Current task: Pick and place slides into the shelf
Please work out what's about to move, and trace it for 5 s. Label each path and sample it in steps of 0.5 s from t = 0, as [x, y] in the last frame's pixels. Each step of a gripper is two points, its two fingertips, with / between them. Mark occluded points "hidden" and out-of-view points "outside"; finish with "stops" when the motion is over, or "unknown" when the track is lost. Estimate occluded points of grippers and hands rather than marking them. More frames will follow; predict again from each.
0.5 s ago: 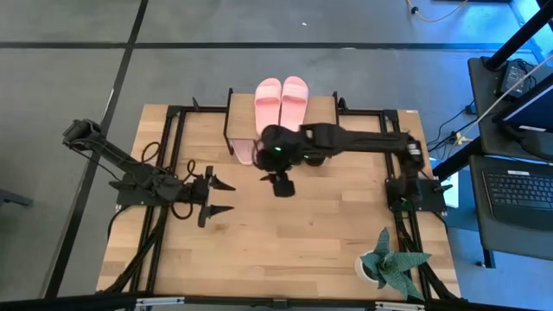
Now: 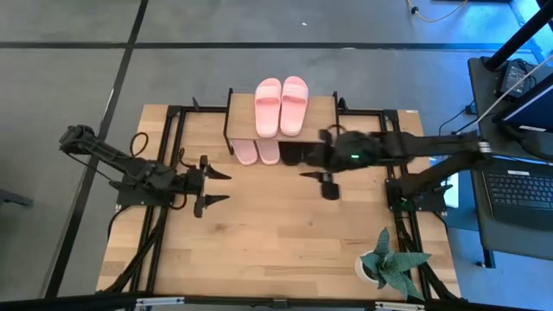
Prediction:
robot's left gripper: [232, 179]/[231, 196] [223, 158]/[225, 174] [215, 151]/[218, 166] stops
robot's right gripper: [299, 175]/[298, 163] [336, 161]/[337, 151] [348, 157]/[351, 147] stops

